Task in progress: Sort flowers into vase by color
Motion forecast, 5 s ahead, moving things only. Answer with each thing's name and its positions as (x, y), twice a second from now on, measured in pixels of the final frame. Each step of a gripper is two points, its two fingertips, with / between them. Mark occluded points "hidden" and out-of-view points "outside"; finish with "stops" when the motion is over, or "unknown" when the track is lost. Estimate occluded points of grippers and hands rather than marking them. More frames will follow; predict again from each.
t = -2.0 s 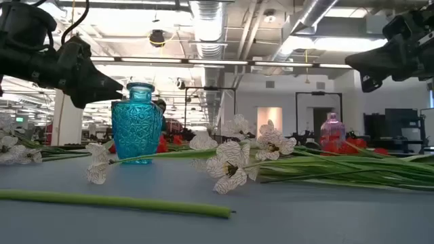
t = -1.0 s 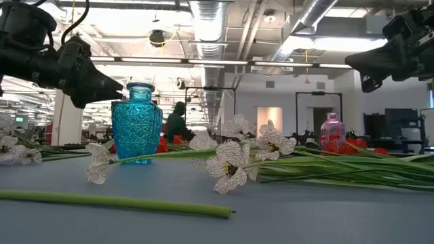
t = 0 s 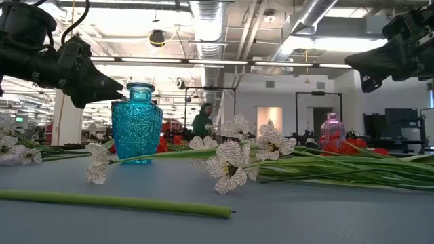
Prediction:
robot's left gripper: (121, 96)/(121, 89) (121, 96)/(121, 86) (118, 94)/(123, 86) (128, 73)/(129, 66) (130, 78)/(130, 73) (127, 79)/(124, 73) (127, 72)/(122, 68) (127, 73)/(123, 69) (127, 74)/(123, 71) stops
robot's right gripper: (346, 65)/(345, 66) (346, 64)/(345, 65) (339, 45)/(338, 46) (313, 40)/(312, 43) (286, 33)/(285, 41) (334, 70)/(331, 82) (423, 122)/(411, 132) outside/(423, 158) outside/(429, 205) (306, 68)/(306, 70) outside

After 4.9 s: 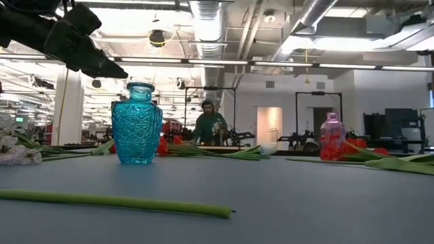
white flower bunch with long leaves: hidden (155, 17) (147, 24) (147, 36) (151, 46) (151, 54) stops
white tulip: (395, 164) (395, 164) (395, 164) (395, 164) (395, 164) (395, 164) (395, 164) (395, 164) (395, 164) (395, 164) (354, 138)
robot's left gripper: (126, 76)/(122, 72) (127, 87)/(127, 87) (128, 85)/(128, 85) stops
robot's right gripper: outside outside (146, 14)/(146, 15) (143, 42)/(145, 44) (142, 52)/(147, 59) (179, 64)/(183, 77) (259, 76)/(262, 89) (327, 127)/(334, 125) (349, 163)/(362, 158) (352, 168)/(356, 168) (305, 132)/(305, 132)

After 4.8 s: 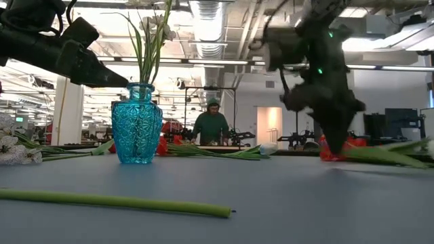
white tulip: (383, 154) (295, 106) (233, 51) (209, 17) (211, 10) (209, 9) (207, 9) (205, 6) (204, 4) hidden hidden
robot's left gripper: (128, 84)/(127, 83) (129, 81)/(128, 79) (120, 51)/(126, 45) (133, 8)/outside (169, 4)/outside (182, 5)/outside (182, 4)/outside outside outside outside outside
robot's right gripper: (333, 152)/(334, 152) (252, 91)/(252, 91) (230, 43)/(230, 43) (208, 15)/(208, 14) (206, 8)/(206, 8) (203, 18)/(203, 18) (198, 6)/(198, 5) outside (192, 1)/outside outside (221, 29)/(223, 20)

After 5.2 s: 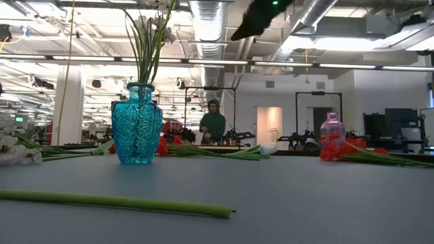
white tulip: hidden hidden hidden (193, 7) (193, 6) (197, 8) (203, 11) (206, 13) (203, 10) (177, 10) (145, 10)
robot's right gripper: (230, 40)/(233, 38) outside/(216, 0) outside outside outside outside (197, 12)/(197, 13) (201, 17)/(201, 18) (202, 5)/(202, 7) (220, 8)/(222, 19) (220, 17)/(222, 27)

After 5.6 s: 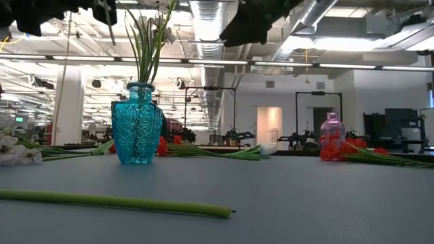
white flower bunch with long leaves: (151, 53) (154, 53) (157, 54) stops
white tulip: (106, 10) (119, 15) (132, 19) (138, 22) (143, 26) (150, 38) (146, 42) stops
robot's left gripper: outside outside (140, 13)/(140, 13) (141, 24)/(141, 24) (146, 46)/(146, 46) (151, 55)/(147, 51) (136, 57)/(130, 49) (112, 84)/(111, 75) (88, 101)/(86, 93) (81, 102)/(85, 100) (72, 131)/(78, 132)
robot's right gripper: (220, 40)/(225, 48) (215, 47)/(221, 55) (215, 46)/(220, 54) (215, 46)/(220, 54) (215, 46)/(220, 54) (215, 46)/(220, 54) (219, 54)/(224, 61) (231, 70)/(236, 77) (224, 105)/(230, 109) (218, 98)/(225, 103) (222, 97)/(225, 99)

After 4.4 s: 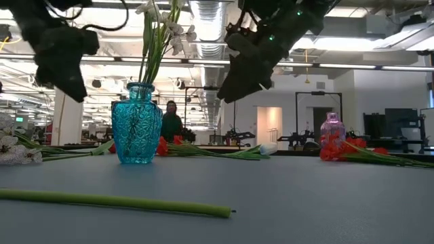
white blossom bunch: (24, 146) (24, 146) (24, 146) (19, 145) (20, 132) (52, 96) (40, 43) (28, 25) (21, 25) (15, 20) hidden
robot's left gripper: (82, 101)/(85, 97) (73, 127)/(79, 128) (64, 144)/(69, 147) (63, 154)/(66, 155) (78, 126)/(78, 126) (106, 66)/(106, 66) (105, 0)/outside outside outside outside outside
robot's right gripper: (218, 98)/(225, 103) (221, 97)/(224, 99) (234, 118)/(236, 117) (235, 120)/(237, 119) (234, 119)/(237, 119) (232, 118)/(234, 115) (224, 92)/(221, 83) (227, 64)/(223, 50) (213, 23)/(208, 7) outside outside

